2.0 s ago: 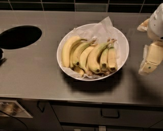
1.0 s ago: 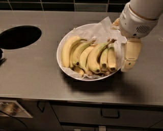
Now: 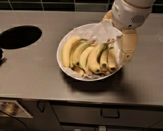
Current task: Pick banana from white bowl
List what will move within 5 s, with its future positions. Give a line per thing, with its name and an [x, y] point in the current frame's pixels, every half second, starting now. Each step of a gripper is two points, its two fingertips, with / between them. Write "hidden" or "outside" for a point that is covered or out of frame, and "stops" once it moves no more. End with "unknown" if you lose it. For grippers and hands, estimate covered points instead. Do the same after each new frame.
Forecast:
robot gripper: [102, 22]/[122, 64] [102, 17]/[126, 55] [96, 16]/[126, 51] [93, 13]/[121, 50] [92, 14]/[119, 50] [90, 23]/[113, 50] [89, 28]/[108, 51] [90, 37]/[105, 53] [92, 42]/[103, 54] [89, 42]/[100, 54] [85, 41]/[96, 53]

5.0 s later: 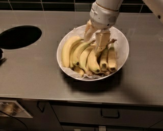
robot gripper: [85, 41]/[96, 53] [89, 42]/[100, 54] [93, 41]/[104, 54] [92, 42]/[104, 54] [92, 42]/[103, 54] [93, 44]/[102, 53] stops

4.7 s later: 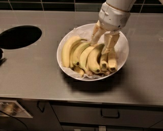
robot gripper: [93, 44]/[102, 54] [92, 43]/[103, 55] [91, 42]/[104, 56] [90, 40]/[107, 57] [88, 35]/[113, 59] [87, 32]/[114, 60] [89, 37]/[106, 58] [90, 42]/[101, 55] [89, 43]/[100, 56] [89, 45]/[100, 57] [89, 46]/[100, 58]

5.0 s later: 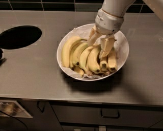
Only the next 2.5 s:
yellow banana: [97, 55] [95, 55] [95, 55] [96, 54] [99, 52] [100, 48]
robot gripper: [89, 46]/[100, 58] [91, 48]/[98, 56] [93, 48]/[98, 55] [94, 46]/[99, 53] [97, 43]/[102, 51] [98, 39]/[104, 47]

